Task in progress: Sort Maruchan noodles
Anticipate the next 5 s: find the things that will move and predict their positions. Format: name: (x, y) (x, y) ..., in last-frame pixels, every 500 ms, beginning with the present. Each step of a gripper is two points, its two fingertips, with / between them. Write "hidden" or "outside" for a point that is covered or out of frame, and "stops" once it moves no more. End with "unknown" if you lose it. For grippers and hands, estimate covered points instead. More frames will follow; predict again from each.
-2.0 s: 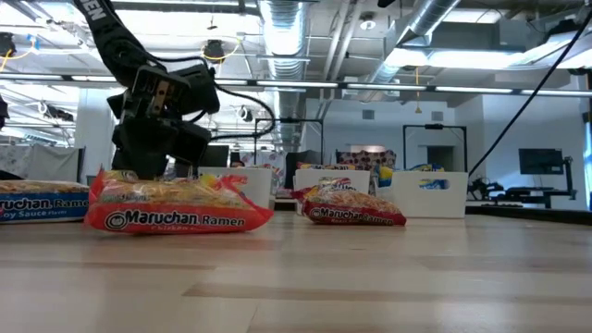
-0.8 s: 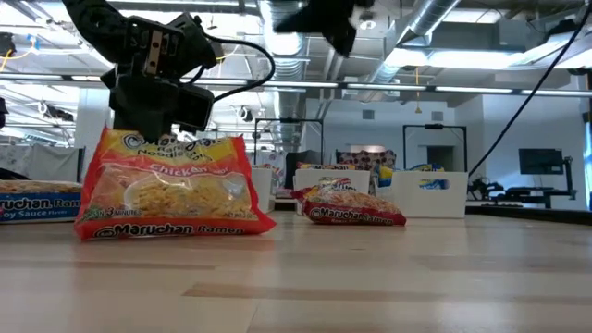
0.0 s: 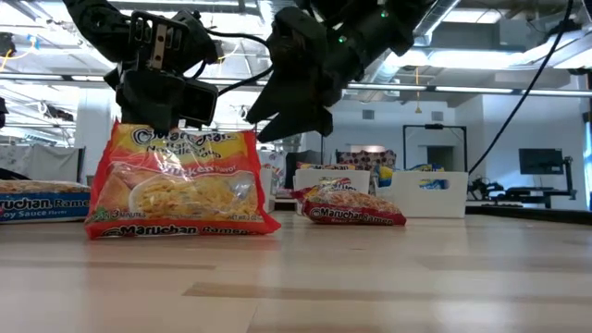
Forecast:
orange chicken ramen packet: (179, 181) (180, 181) (182, 184) (189, 184) (192, 189) (222, 187) (257, 150) (263, 101) (254, 132) (237, 163) (235, 177)
robot's left gripper: (166, 127)/(166, 127) (167, 127)/(167, 127) (169, 129)/(169, 129) (176, 129)/(176, 129) (188, 137)/(188, 137) (215, 115)/(216, 109) (242, 20)/(241, 16) outside outside outside outside
robot's right gripper: (249, 119)/(261, 140) (240, 116)/(249, 141) (232, 123)/(240, 149) (228, 144)/(238, 170) (233, 158)/(234, 160) (256, 167)/(257, 168) (274, 114)/(274, 115) (279, 80)/(279, 81) (261, 115)/(261, 115) (248, 147)/(249, 147) (250, 165)/(250, 165)

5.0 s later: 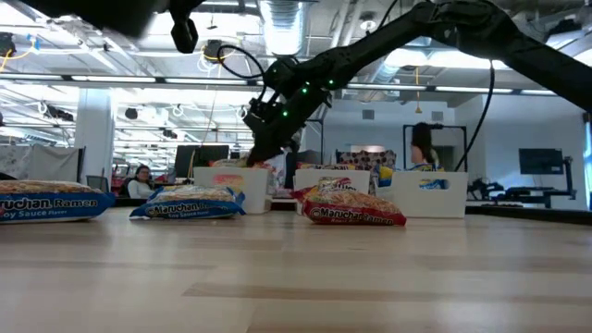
robot's left gripper: outside outside (227, 2)/outside outside outside outside outside outside (193, 6)/(192, 3) (191, 16)/(190, 14) (194, 22)/(193, 19)
robot's right gripper: (250, 165)/(250, 165) (258, 170)/(262, 170) (260, 155)/(270, 156) (293, 149)/(300, 150) (328, 136)/(338, 141) (326, 52)/(340, 64) outside (427, 18)/(442, 22) (401, 56)/(414, 71) (373, 87)/(384, 103) (379, 85)/(387, 105)

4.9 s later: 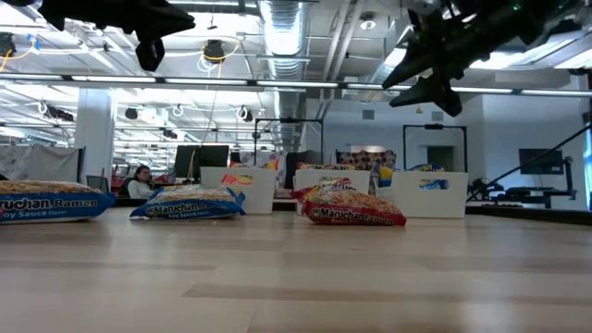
dark red ramen packet: (350, 205) (350, 205) (350, 205) (350, 205) (350, 205) (347, 205) (343, 205) (346, 202) (336, 183) (327, 144) (324, 142)
robot's left gripper: (194, 22)/(193, 19) (194, 22)/(193, 19) (194, 22)/(193, 19) (195, 28)/(194, 25) (193, 35)/(193, 32) (191, 41)/(191, 38) stops
robot's right gripper: (381, 86)/(389, 105) (364, 110)/(375, 127) (360, 126)/(372, 145) (362, 157)/(373, 173) (381, 173)/(403, 193) (372, 196)/(399, 214) (370, 215)/(394, 230) (381, 221)/(383, 222) (353, 167)/(354, 167) (338, 113)/(339, 113) (344, 112)/(344, 113)

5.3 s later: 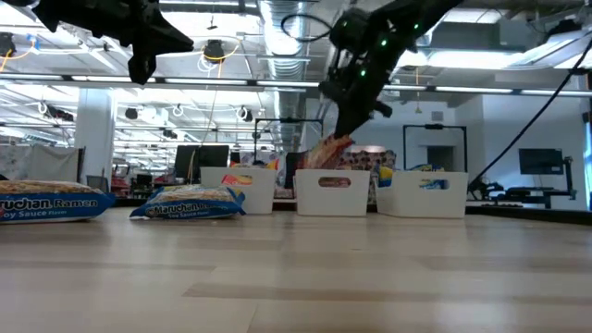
dark red ramen packet: (324, 160) (330, 167) (337, 175) (332, 179) stops
robot's left gripper: (192, 46)/(192, 43) (192, 46)/(192, 44) (192, 46)/(192, 44) (192, 46)/(192, 44) (190, 39)/(190, 37) outside outside (87, 66)/(87, 60) (81, 155)/(91, 143) (63, 172)/(77, 162) (56, 187)/(69, 178)
robot's right gripper: (336, 138)/(336, 138) (343, 162)/(347, 163) (339, 162)/(349, 165) (333, 129)/(347, 137) (309, 115)/(322, 128) outside/(278, 26) outside outside outside outside outside/(288, 1)

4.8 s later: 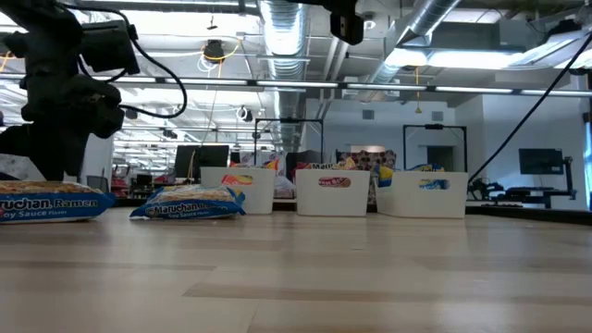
blue soy sauce ramen packet: (37, 202) (50, 201) (84, 199) (93, 189) (101, 179) (102, 176) (104, 176) (113, 176) (128, 169) (134, 160) (133, 166)
robot's left gripper: (57, 182)/(71, 173) (52, 201)/(65, 194) (84, 203)/(84, 202) (115, 160)/(115, 160) (123, 137)/(123, 137) (125, 130)/(125, 130) (129, 127)/(129, 127) (135, 127)/(135, 127) (146, 124)/(146, 124) (167, 115)/(167, 115) (173, 119)/(173, 119)
robot's right gripper: outside/(288, 1) outside/(288, 1) outside outside/(291, 8) outside/(293, 14) (228, 45)/(251, 87) (193, 102)/(216, 138) (178, 124)/(198, 157) (175, 119)/(195, 153) (175, 119)/(195, 153) (184, 134)/(185, 137)

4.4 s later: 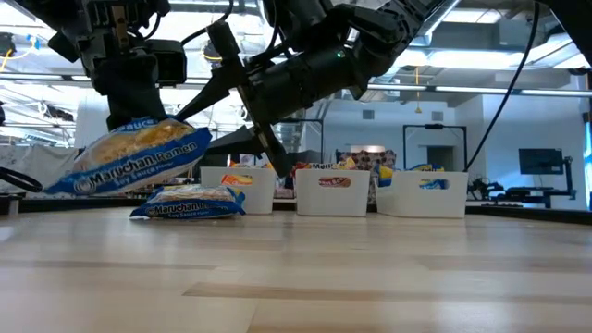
blue soy sauce ramen packet: (134, 158) (133, 165) (131, 172) (130, 177) (221, 117) (349, 94) (407, 119) (422, 146) (418, 168) (417, 181) (414, 181)
robot's left gripper: (164, 117)/(164, 117) (171, 119)/(171, 119) (174, 104)/(174, 104) (179, 54)/(179, 54) (185, 31)/(185, 31) (203, 33)/(203, 33) (193, 49)/(193, 49) (186, 53)/(186, 53) (184, 59)/(184, 59) stops
robot's right gripper: (175, 119)/(195, 153) (182, 131)/(188, 143) (182, 129)/(182, 130) (184, 138)/(185, 139) (250, 81)/(250, 81) (355, 65)/(356, 65) (422, 82)/(422, 82) (432, 126)/(432, 126) (427, 160)/(427, 160) (430, 171)/(435, 172) (428, 159)/(440, 162)

